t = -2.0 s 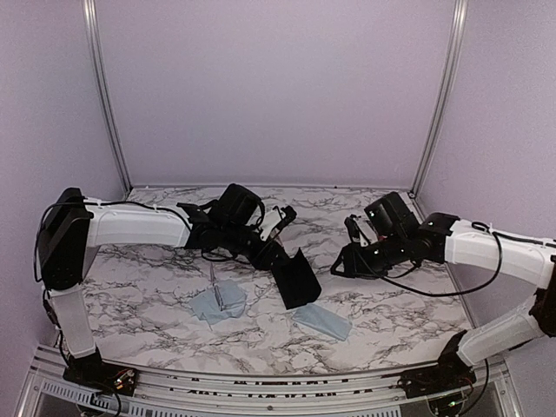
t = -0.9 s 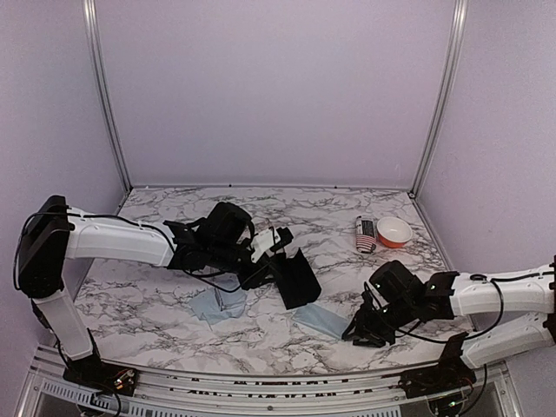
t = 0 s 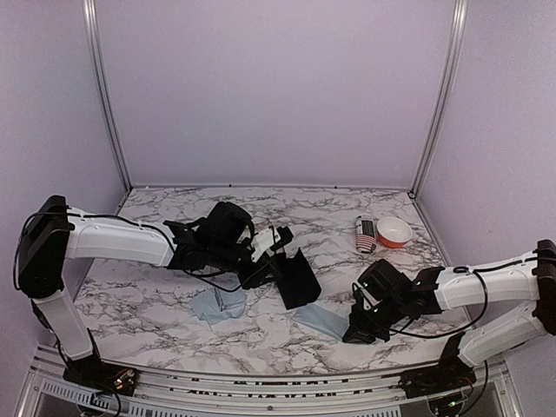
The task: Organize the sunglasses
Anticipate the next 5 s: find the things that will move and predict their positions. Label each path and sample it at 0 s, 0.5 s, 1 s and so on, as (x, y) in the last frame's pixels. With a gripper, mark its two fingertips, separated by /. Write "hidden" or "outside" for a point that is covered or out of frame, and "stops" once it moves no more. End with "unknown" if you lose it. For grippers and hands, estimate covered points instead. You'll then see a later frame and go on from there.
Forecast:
light blue cleaning cloth: (322, 321) (322, 321) (322, 321) (322, 321) (322, 321) (322, 321) (322, 321) (322, 321) (326, 327) (328, 330) (329, 331)
robot's left gripper: (275, 268)/(280, 278) (277, 270)/(282, 280) (283, 278)/(287, 288) (279, 282)/(283, 292) (278, 283)/(283, 293) (278, 283)/(283, 293) (278, 283)/(283, 293) (279, 284)/(283, 298) (291, 315)/(291, 333) (298, 327)/(296, 341) (305, 328)/(303, 339)
robot's right gripper: (343, 340)/(344, 340) (347, 340)/(347, 340) (338, 331)/(350, 334) (326, 339)/(337, 334) (337, 340)/(347, 334) (338, 342)/(344, 338) (340, 342)/(342, 341) (346, 342)/(346, 342) (353, 350)/(353, 350) stops

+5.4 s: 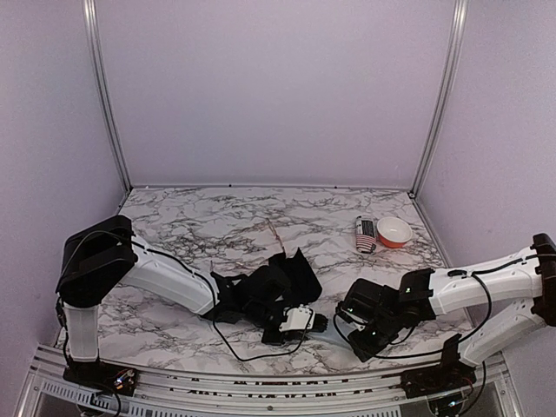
light blue cleaning cloth: (329, 331) (331, 330) (333, 329) (326, 318) (316, 305) (312, 304) (328, 335) (334, 342) stops
robot's left gripper: (307, 333)/(306, 339) (308, 333)/(308, 333) (313, 322)/(313, 322) (311, 298)/(311, 298) (301, 267)/(301, 267) (294, 252)/(295, 262) (299, 282)/(299, 295) (316, 314)/(315, 323) (321, 329)/(319, 337) (321, 328)/(319, 335) (324, 330)/(324, 330)
robot's right gripper: (356, 353)/(356, 353) (356, 353)/(356, 353) (353, 346)/(353, 346) (346, 331)/(346, 331) (338, 313)/(338, 313) (329, 306)/(329, 306) (347, 353)/(347, 353) (359, 361)/(359, 361) (358, 361)/(358, 361) (358, 362)/(358, 362) (362, 364)/(362, 364)

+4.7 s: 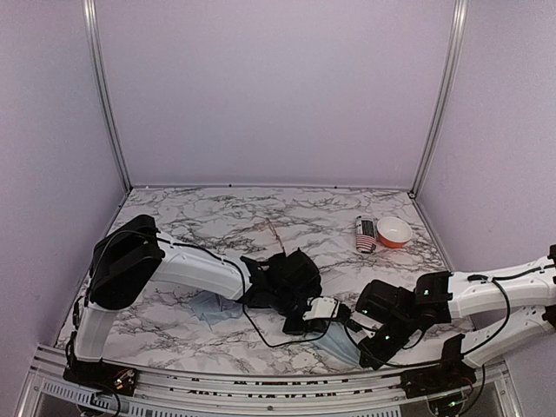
light blue cleaning cloth: (338, 344) (337, 342) (329, 315) (318, 286) (301, 266) (301, 264) (298, 266) (293, 274) (295, 281) stops
robot's left gripper: (323, 329)/(323, 332) (322, 330)/(322, 330) (317, 293)/(317, 293) (302, 257)/(302, 257) (294, 241)/(294, 241) (298, 239)/(298, 239) (289, 244)/(289, 244) (281, 250)/(281, 250) (268, 247)/(269, 250) (261, 218)/(265, 230) (228, 194)/(241, 205)
robot's right gripper: (361, 364)/(361, 364) (363, 360)/(363, 360) (355, 327)/(355, 327) (340, 299)/(340, 299) (317, 289)/(317, 289) (317, 287)/(317, 287) (312, 289)/(312, 289) (302, 291)/(302, 291) (300, 301)/(301, 300) (283, 284)/(294, 280) (293, 260)/(304, 259)

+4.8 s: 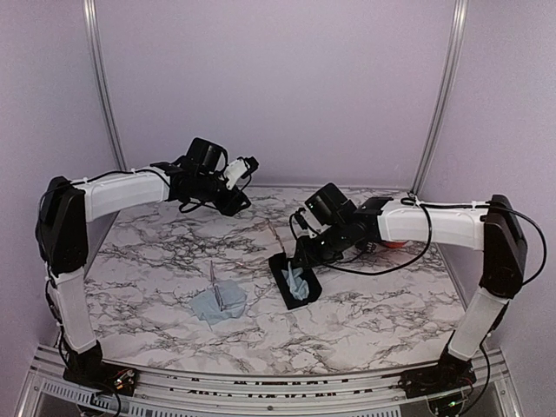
robot's left gripper: (237, 193)/(248, 205) (212, 199)/(229, 210) (210, 201)/(227, 212) (210, 201)/(226, 211) (210, 200)/(226, 210) (211, 199)/(227, 209) (213, 201)/(228, 210) (258, 225)/(266, 232) (277, 251)/(282, 253) (283, 256)/(288, 257) (293, 247)/(298, 248)
robot's right gripper: (294, 263)/(305, 261) (283, 260)/(293, 259) (283, 265)/(291, 264) (288, 267)/(288, 267) (281, 262)/(281, 262) (274, 268)/(279, 268) (283, 252)/(288, 252) (292, 289)/(295, 289) (290, 289)/(292, 289) (293, 279)/(297, 279) (295, 264)/(300, 263)

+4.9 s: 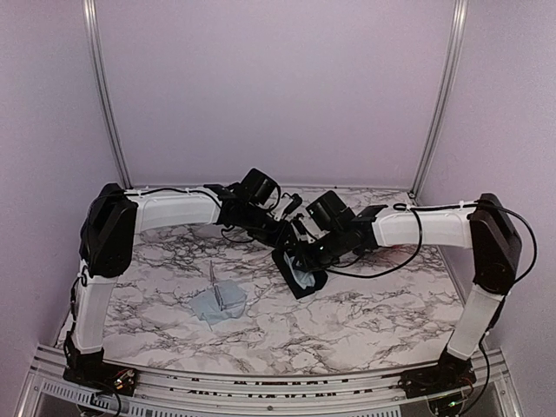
robot's left gripper: (292, 246)/(297, 247) (293, 258)/(296, 259) (288, 259)/(290, 259) (288, 256)/(290, 256) (287, 236)/(293, 237) (274, 238)/(279, 239) (259, 256)/(262, 257) (267, 260)/(269, 260) stops
robot's right gripper: (294, 266)/(300, 265) (299, 274)/(300, 273) (299, 283)/(299, 283) (294, 273)/(296, 273) (296, 246)/(303, 245) (299, 253)/(304, 252) (296, 255)/(297, 255) (291, 262)/(291, 262) (283, 265)/(283, 265) (282, 265)/(282, 265) (275, 245)/(276, 245)

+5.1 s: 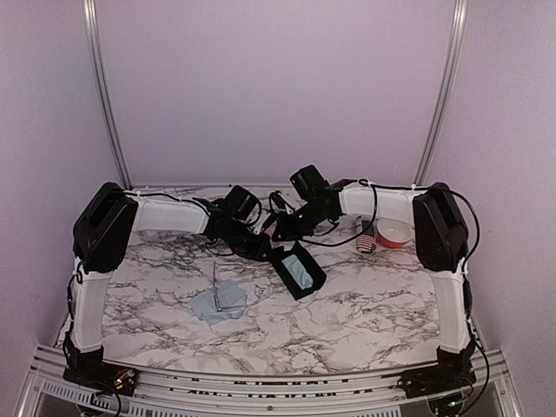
robot's left gripper: (269, 258)/(273, 259) (264, 229)/(270, 230) (203, 211)/(233, 207) (175, 249)/(201, 243) (190, 278)/(213, 275) (197, 287)/(214, 285) (200, 269)/(222, 265) (204, 275)/(225, 272) (212, 279)/(224, 277) (217, 280)/(221, 279) (215, 269)/(220, 269)
robot's right gripper: (274, 240)/(275, 240) (276, 218)/(278, 218) (289, 197)/(292, 197) (290, 207)/(305, 205) (284, 228)/(299, 224) (285, 231)/(300, 228) (284, 232)/(298, 228) (281, 237)/(296, 234) (282, 243)/(297, 239) (282, 242)/(296, 239) (280, 237)/(294, 234)

